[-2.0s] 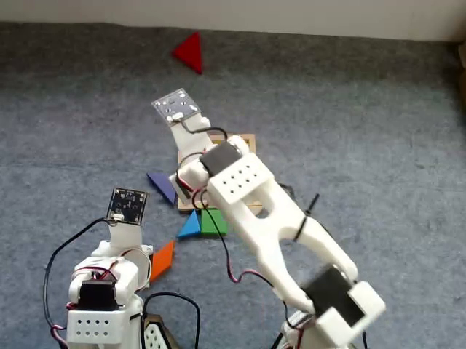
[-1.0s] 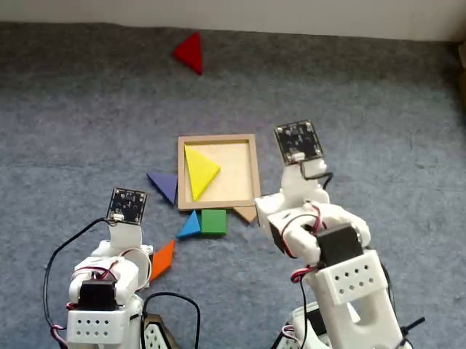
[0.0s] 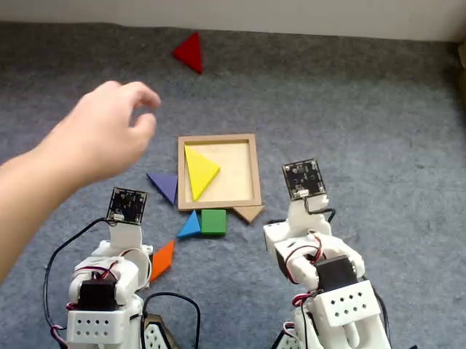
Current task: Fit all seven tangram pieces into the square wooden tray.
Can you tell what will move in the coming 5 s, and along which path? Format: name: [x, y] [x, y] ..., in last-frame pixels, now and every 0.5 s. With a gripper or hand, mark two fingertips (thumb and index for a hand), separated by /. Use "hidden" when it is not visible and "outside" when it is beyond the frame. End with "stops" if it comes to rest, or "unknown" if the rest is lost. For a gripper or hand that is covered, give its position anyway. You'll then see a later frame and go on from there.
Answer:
red triangle: [191, 53] [191, 53] [192, 53] [208, 66] [223, 110] [236, 198] [248, 269] stops
right gripper: [275, 225]/[293, 222] [276, 227]/[293, 224] [275, 222]/[292, 221] [272, 231]/[288, 229] [270, 232]/[288, 231] [271, 220]/[293, 223] [273, 215]/[297, 219] [287, 227]/[310, 222] [263, 238]/[289, 228] [250, 249]/[277, 239] [241, 261]/[269, 251]
hand on the left: [150, 116]/[158, 103] [204, 90]/[211, 63] [205, 75]/[181, 58] [213, 87]/[215, 60] [181, 95]/[199, 59] [89, 97]/[108, 50] [16, 98]/[35, 44] outside outside outside outside

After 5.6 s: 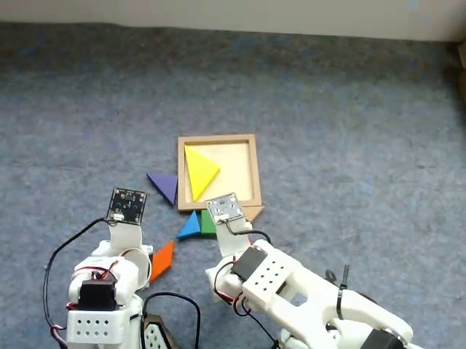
red triangle: [248, 269] [248, 269] [248, 269] [248, 266] hidden hidden hidden hidden hidden hidden [229, 152]
right gripper: [232, 275]/[261, 265] [232, 274]/[259, 264] [232, 274]/[256, 265] [233, 271]/[256, 262] [238, 268]/[261, 259] [235, 250]/[258, 239] [239, 204]/[256, 189] [234, 177]/[245, 158] [230, 170]/[240, 150] [227, 166]/[237, 146] [225, 162]/[239, 145]

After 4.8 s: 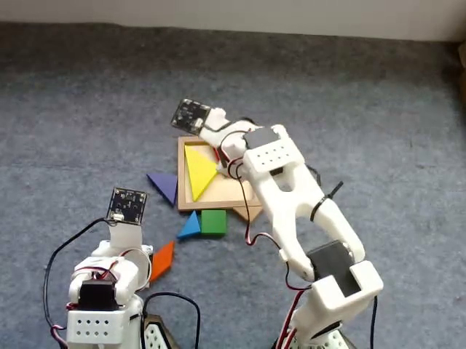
red triangle: [231, 153] [228, 151] [221, 151] stops
right gripper: [226, 164]/[236, 144] [226, 159]/[245, 148] [224, 155]/[246, 147] [213, 163]/[234, 153] [206, 170]/[226, 159] [222, 196]/[244, 186] [212, 215]/[239, 211] [197, 221]/[227, 219] [196, 222]/[224, 220] [198, 222]/[223, 219] [202, 217]/[226, 213]

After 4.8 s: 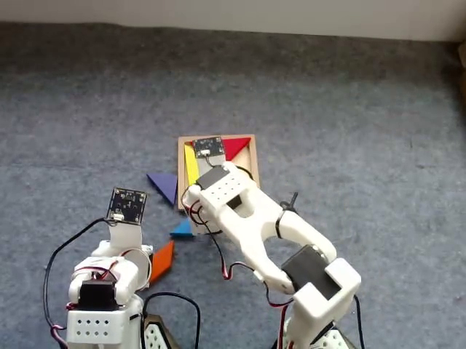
small blue triangle: [185, 228] [185, 228] [185, 228] [185, 228] hidden hidden [197, 231] hidden hidden hidden [223, 196]
right gripper: [199, 222]/[223, 219] [207, 209]/[230, 205] [214, 196]/[237, 191] [197, 211]/[223, 206] [176, 225]/[203, 224] [177, 229]/[200, 228] [185, 229]/[202, 227] [198, 212]/[215, 210] [207, 202]/[223, 199] [210, 204]/[226, 199] [213, 190]/[231, 186]

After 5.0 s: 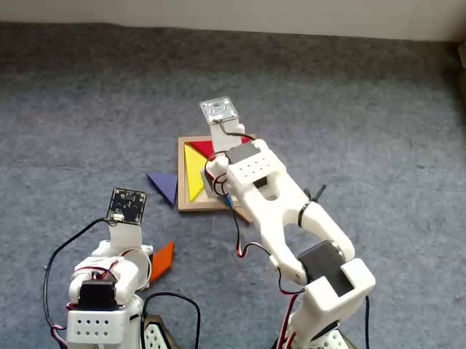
green square: hidden hidden [226, 182] [227, 189] stops
small blue triangle: [223, 196] [216, 195] [214, 195] [201, 196] stops
small tan triangle: [248, 213] [248, 213] [248, 213] [247, 215] [246, 216] [246, 216] hidden [244, 222] [247, 226] [250, 230] [250, 234]
right gripper: [213, 190]/[231, 186] [214, 189]/[234, 185] [228, 183]/[244, 181] [228, 192]/[242, 189] [233, 196]/[249, 192] [238, 215]/[257, 211] [242, 227]/[262, 221] [243, 225]/[263, 219] [242, 224]/[261, 220] [240, 222]/[260, 221] [238, 220]/[257, 221]

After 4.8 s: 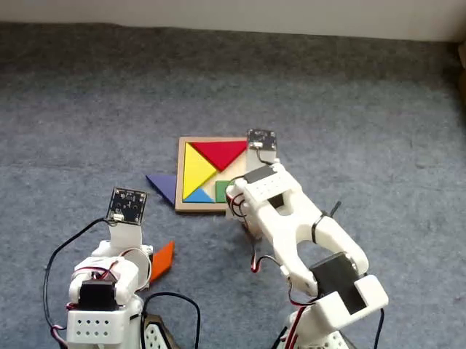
green square: [227, 191] [227, 191] hidden hidden hidden [227, 191] [224, 190] hidden hidden hidden [216, 187]
small tan triangle: [251, 232] [248, 237] [249, 237] [250, 238] hidden [237, 209] [241, 199] hidden hidden hidden hidden
right gripper: [240, 221]/[258, 222] [235, 222]/[256, 222] [233, 234]/[256, 231] [237, 244]/[257, 239] [237, 227]/[253, 222] [236, 204]/[252, 199] [237, 192]/[253, 188] [230, 193]/[246, 189] [223, 197]/[238, 193] stops

